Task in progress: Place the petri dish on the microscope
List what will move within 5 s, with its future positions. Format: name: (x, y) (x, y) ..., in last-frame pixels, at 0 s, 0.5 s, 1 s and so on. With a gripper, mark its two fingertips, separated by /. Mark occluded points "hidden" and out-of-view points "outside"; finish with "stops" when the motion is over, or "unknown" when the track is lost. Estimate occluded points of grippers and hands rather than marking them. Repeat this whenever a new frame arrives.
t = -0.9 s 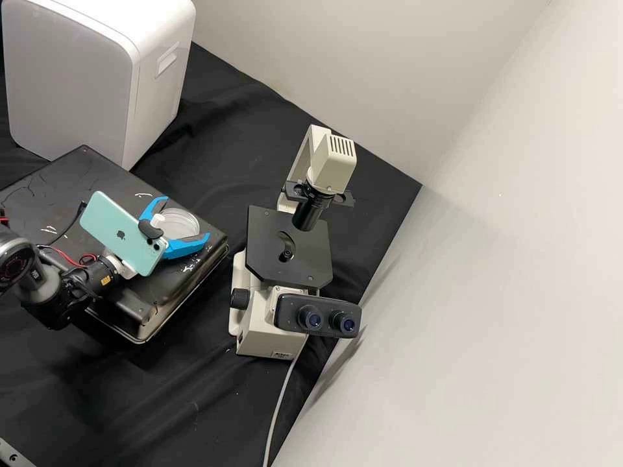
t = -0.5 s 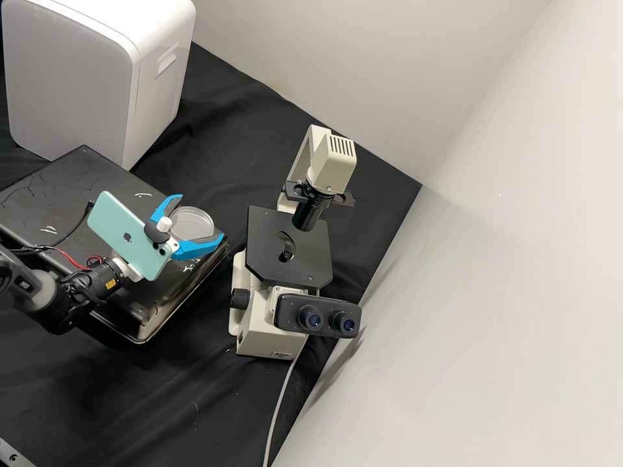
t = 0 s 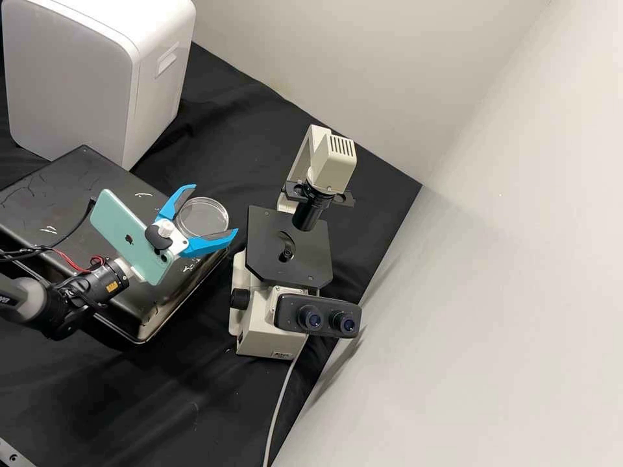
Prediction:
clear round petri dish: (202, 219) (213, 221) (236, 231) (257, 236) (264, 235) (269, 233) (273, 232) (278, 231) stops
blue two-finger gripper: (197, 185)/(237, 230) (207, 188)/(247, 233) (234, 199)/(269, 245) (255, 203)/(288, 250) (262, 204)/(294, 247) (266, 203)/(299, 244) (270, 202)/(303, 242) (273, 201)/(307, 239) (273, 201)/(310, 241) (266, 198)/(311, 247) (264, 198)/(311, 250)

